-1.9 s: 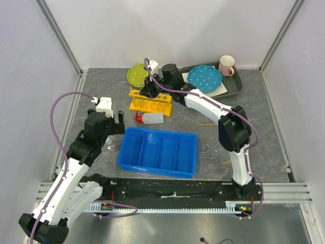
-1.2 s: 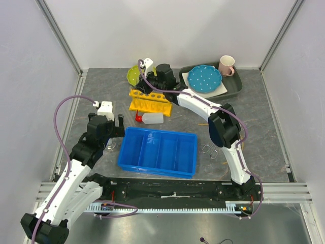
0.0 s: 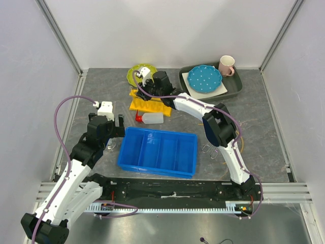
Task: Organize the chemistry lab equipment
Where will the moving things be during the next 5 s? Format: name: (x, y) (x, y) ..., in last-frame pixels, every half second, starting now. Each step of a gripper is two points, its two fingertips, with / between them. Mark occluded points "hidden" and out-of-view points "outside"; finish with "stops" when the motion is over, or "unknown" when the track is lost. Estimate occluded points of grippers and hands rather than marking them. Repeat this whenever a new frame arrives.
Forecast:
clear glass test tube: (177, 117) (177, 117) (177, 117) (177, 117) (177, 118) (178, 118) (182, 118) (187, 117) (187, 118) (174, 133) (170, 136)
robot's left gripper: (104, 123)/(122, 124) (105, 122)/(124, 124) (111, 123)/(128, 126) (117, 126)/(133, 127) (118, 125)/(134, 125) (119, 126)/(135, 126) (118, 125)/(133, 126) (124, 126)/(139, 130) (143, 120)/(152, 125) (169, 129)/(173, 126) (173, 137)/(175, 136)
robot's right gripper: (137, 94)/(139, 92) (138, 99)/(142, 93) (162, 97)/(166, 84) (191, 117)/(189, 103) (186, 119)/(182, 108) (181, 124)/(177, 114) (181, 121)/(180, 119) (190, 117)/(190, 114) (194, 117)/(194, 114) (182, 134)/(181, 131) (179, 136)/(178, 133)

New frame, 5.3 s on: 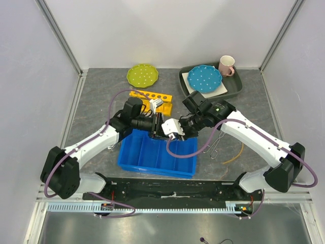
clear glass test tube: (167, 139) (166, 140) (161, 129) (158, 124) (157, 123) (155, 121) (153, 103) (146, 101) (142, 100) (141, 99) (140, 99)
robot's left gripper: (173, 139)/(174, 139) (165, 145)/(166, 145) (153, 133)/(155, 134) (153, 129)/(155, 130) (153, 128)/(155, 129) (151, 127)/(155, 130) (123, 123)/(139, 125) (106, 125)/(124, 126) (102, 125)/(121, 125) stops
robot's right gripper: (178, 139)/(177, 136) (176, 141)/(172, 126) (165, 117)/(168, 109) (161, 117)/(163, 118) (156, 121)/(158, 122) (156, 120)/(157, 120) (155, 95)/(157, 93) (148, 97)/(150, 95) (143, 93)/(145, 91) (143, 94)/(146, 92) (144, 99)/(146, 97)

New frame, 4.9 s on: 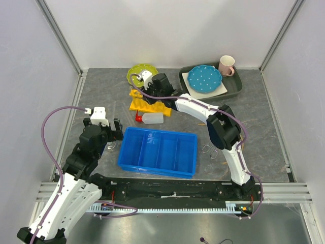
clear glass test tube: (114, 113) (114, 113) (114, 113) (114, 113) (114, 113) (114, 113) (113, 114) (110, 113) (111, 110) (136, 114) (170, 121)
robot's left gripper: (102, 124)/(121, 125) (102, 124)/(121, 125) (102, 125)/(121, 125) (106, 118)/(121, 115) (108, 113)/(121, 109) (110, 114)/(118, 113) (110, 117)/(116, 116) (110, 115)/(112, 115) (108, 109)/(110, 109) (135, 116)/(136, 117) (170, 125)/(171, 126)
robot's right gripper: (144, 98)/(146, 96) (142, 101)/(147, 95) (148, 94)/(155, 84) (179, 113)/(183, 101) (191, 129)/(194, 117) (197, 127)/(200, 116) (198, 126)/(202, 115) (201, 125)/(204, 115) (202, 126)/(205, 115) (201, 120)/(202, 106) (189, 113)/(191, 104)

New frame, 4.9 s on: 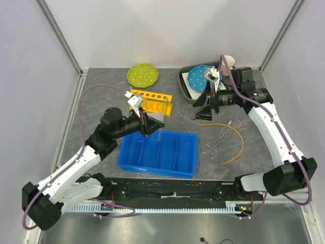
clear glass test tube: (163, 120) (177, 122) (180, 123) (179, 115) (170, 105) (157, 100) (151, 97) (150, 96) (152, 98) (153, 101) (153, 102)
robot's left gripper: (163, 123)/(164, 124) (179, 126)/(180, 127) (181, 126)/(182, 127) (175, 122)/(183, 128) (124, 112)/(140, 114) (113, 123)/(129, 125) (110, 122)/(127, 124) (110, 122)/(127, 124) (110, 122)/(127, 124) (109, 122)/(126, 123) (113, 120)/(128, 120)
robot's right gripper: (191, 117)/(193, 106) (185, 111)/(188, 106) (181, 111)/(182, 109) (180, 109)/(181, 108) (170, 94)/(171, 92) (152, 87)/(153, 85) (146, 83)/(147, 80) (146, 83)/(147, 80) (147, 87)/(149, 85) (148, 94)/(151, 90) (154, 94)/(161, 82)

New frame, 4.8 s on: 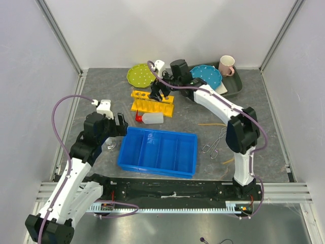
clear glass test tube: (127, 115) (127, 115) (127, 115) (127, 115) (127, 115) (127, 115) (127, 115) (127, 115) (125, 117) (122, 117) (116, 112)
robot's left gripper: (111, 122)/(127, 123) (113, 114)/(124, 112) (118, 105)/(124, 103) (123, 104)/(128, 102) (120, 106)/(127, 103) (120, 108)/(126, 105) (120, 111)/(125, 108) (120, 113)/(125, 111) (119, 113)/(122, 111) (119, 112)/(121, 111) (113, 103)/(115, 103)
robot's right gripper: (150, 97)/(156, 87) (173, 108)/(178, 94) (190, 126)/(194, 115) (194, 126)/(199, 115) (196, 125)/(200, 115) (197, 125)/(201, 115) (197, 125)/(201, 115) (198, 125)/(202, 115) stops

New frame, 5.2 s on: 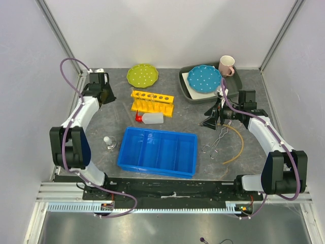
clear glass test tube: (115, 109) (131, 106) (157, 107) (167, 108) (169, 109) (170, 110) (173, 109) (174, 108) (174, 109) (172, 112) (171, 113)
robot's left gripper: (112, 99)/(113, 98) (124, 89)/(126, 89) (159, 93)/(160, 94) (169, 97)/(170, 97) (169, 97)/(171, 98) (160, 94)/(171, 98) (158, 107)/(167, 115) (173, 121)/(181, 126) (176, 121)/(177, 122) (172, 124)/(174, 126) (171, 127)/(172, 128)
robot's right gripper: (200, 124)/(204, 114) (196, 116)/(198, 107) (174, 112)/(177, 103) (165, 110)/(167, 104) (164, 110)/(165, 109) (164, 112)/(164, 112) (170, 107)/(170, 106) (171, 108)/(171, 107) (171, 108)/(172, 107) (173, 102)/(175, 100) (174, 102)/(174, 101)

